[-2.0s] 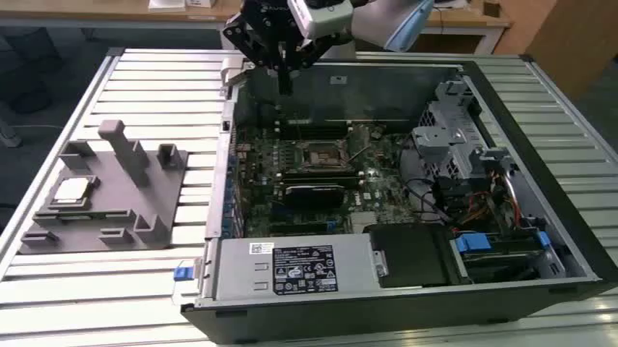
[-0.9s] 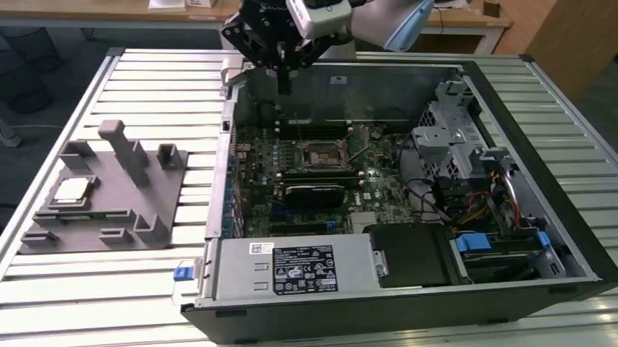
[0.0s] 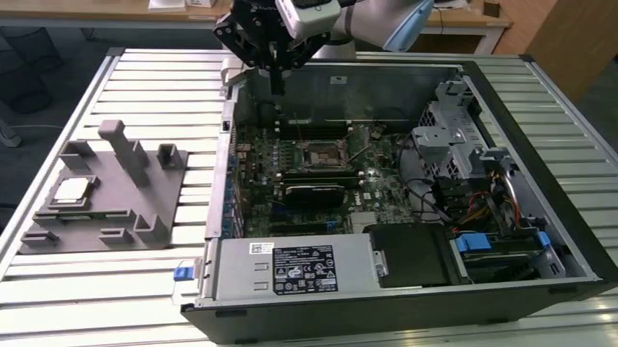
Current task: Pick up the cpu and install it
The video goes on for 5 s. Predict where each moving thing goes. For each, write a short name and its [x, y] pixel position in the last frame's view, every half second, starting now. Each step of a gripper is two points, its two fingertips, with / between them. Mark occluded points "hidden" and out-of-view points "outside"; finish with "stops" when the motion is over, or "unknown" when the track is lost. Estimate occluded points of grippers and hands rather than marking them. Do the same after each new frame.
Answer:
gripper: [280, 101]/[280, 101] [277, 101]/[276, 101] [274, 101]/[273, 101] [270, 101]/[270, 101] [265, 101]/[265, 101] [259, 101]/[259, 101] [254, 101]/[254, 101] [250, 101]/[250, 101] [246, 101]/[245, 101] [240, 102]/[239, 102] [233, 102]/[232, 102]

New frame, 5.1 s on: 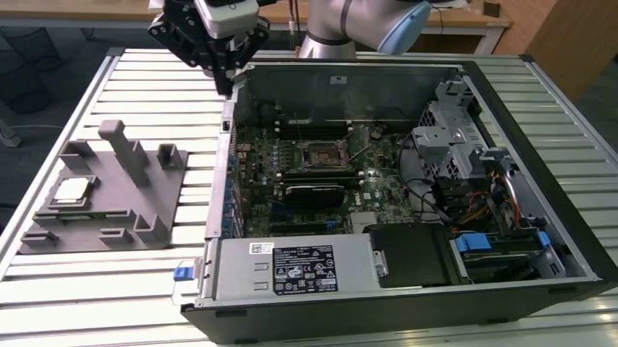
gripper: [231, 102]/[231, 102] [224, 102]/[223, 102] [215, 102]/[215, 102] [207, 102]/[207, 102] [200, 102]/[200, 102] [192, 102]/[191, 102] [182, 103]/[181, 103] [172, 103]/[171, 103] [162, 103]/[161, 103] [152, 103]/[151, 103] [142, 103]/[142, 103]

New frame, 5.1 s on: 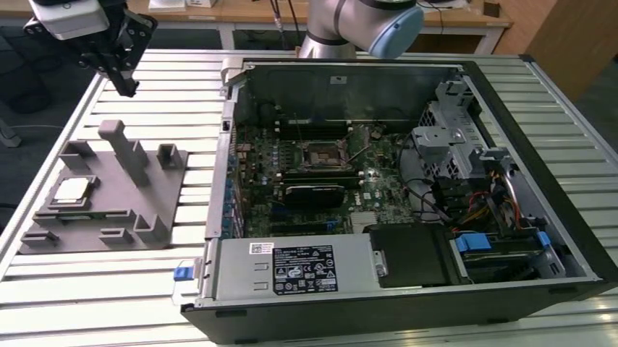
gripper: [140, 104]/[140, 104] [131, 104]/[131, 104] [122, 104]/[122, 104] [111, 104]/[110, 104] [98, 104]/[98, 104] [86, 104]/[86, 104] [75, 104]/[75, 104] [65, 105]/[64, 105] [56, 106]/[56, 106] [50, 109]/[50, 109] [50, 112]/[50, 112]

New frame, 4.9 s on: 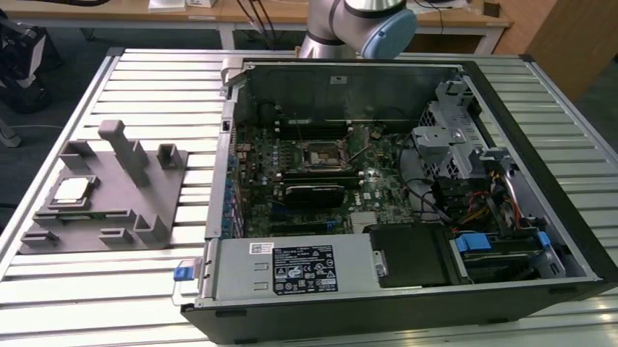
gripper: [50, 112]/[50, 112] [53, 116]/[52, 116] [56, 120]/[55, 120] [58, 125]/[58, 125] [59, 129]/[58, 129] [60, 134]/[60, 134] [62, 138]/[62, 138] stops

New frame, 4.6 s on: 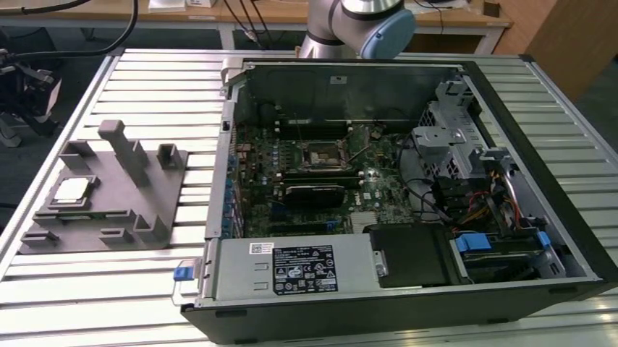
gripper: [63, 141]/[63, 141] [63, 142]/[63, 142] [63, 144]/[63, 144] [63, 145]/[63, 145] [64, 146]/[63, 146] [64, 148]/[64, 148] [65, 150]/[65, 150] [64, 153]/[64, 153] [65, 157]/[64, 157] [66, 161]/[65, 161] [65, 165]/[65, 165]

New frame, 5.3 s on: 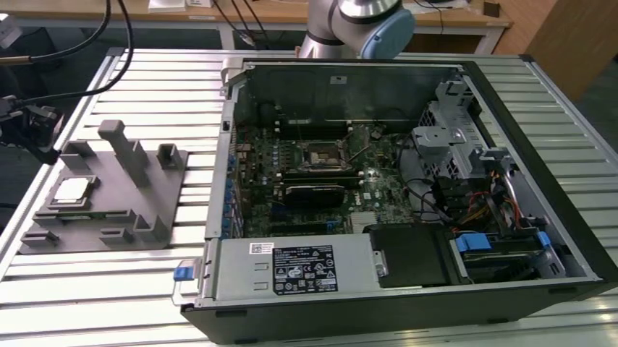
gripper: [65, 167]/[65, 167] [67, 171]/[66, 171] [68, 174]/[68, 174] [70, 178]/[69, 178] [71, 181]/[71, 181] [73, 184]/[72, 184] [75, 187]/[75, 187] [78, 190]/[77, 190] stops

